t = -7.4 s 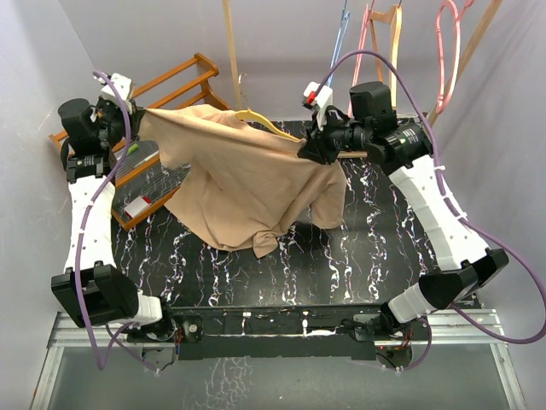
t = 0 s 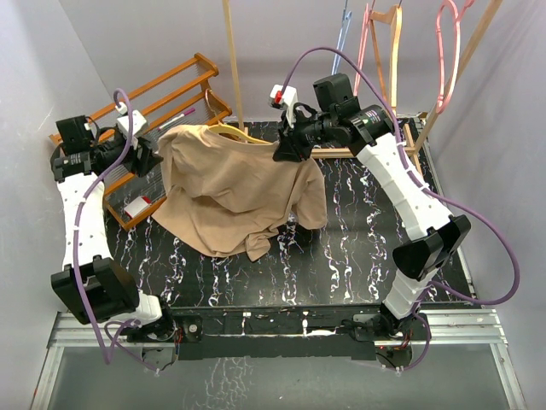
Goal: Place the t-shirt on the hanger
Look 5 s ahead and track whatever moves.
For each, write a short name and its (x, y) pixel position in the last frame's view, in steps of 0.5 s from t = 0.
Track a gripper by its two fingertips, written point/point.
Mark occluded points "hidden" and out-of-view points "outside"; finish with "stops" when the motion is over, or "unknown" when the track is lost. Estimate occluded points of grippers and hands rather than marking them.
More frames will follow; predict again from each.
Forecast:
robot's left gripper: (151, 143)/(163, 157) (175, 168)/(183, 176) (171, 160)/(172, 161) (138, 139)/(139, 140) (176, 164)/(185, 172) (181, 167)/(183, 169) (170, 150)/(172, 151) (170, 157)/(179, 163) (189, 173)/(200, 181) (187, 168)/(194, 173) (182, 162)/(198, 172)
robot's right gripper: (272, 157)/(274, 155) (272, 157)/(273, 155) (274, 156)/(275, 153) (278, 156)/(279, 153) (278, 156)/(280, 153) (278, 156)/(280, 153) (283, 161)/(284, 158) stops

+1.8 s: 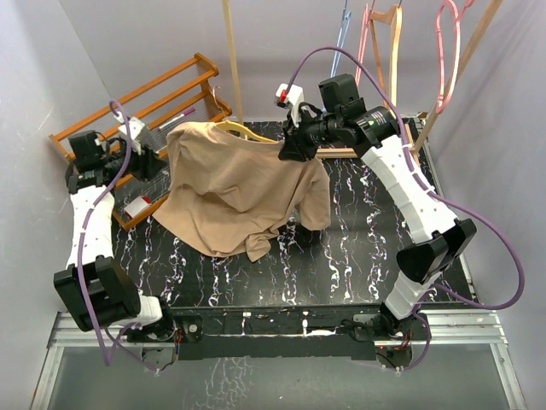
robot's left gripper: (159, 156)/(168, 162) (180, 166)/(185, 169) (179, 164)/(180, 165) (158, 137)/(160, 138) (183, 171)/(193, 178) (187, 172)/(196, 177) (183, 166)/(198, 175) (185, 165)/(197, 172) (190, 168)/(191, 169) (170, 135)/(171, 136) (160, 116)/(162, 117)
robot's right gripper: (279, 156)/(280, 153) (278, 156)/(280, 153) (279, 156)/(280, 154) (284, 164)/(285, 162) (284, 164)/(286, 162) (284, 164)/(286, 162) (285, 164)/(286, 161) (285, 163)/(287, 161) (287, 162)/(288, 160) (290, 164)/(292, 161) (292, 170)/(294, 167)

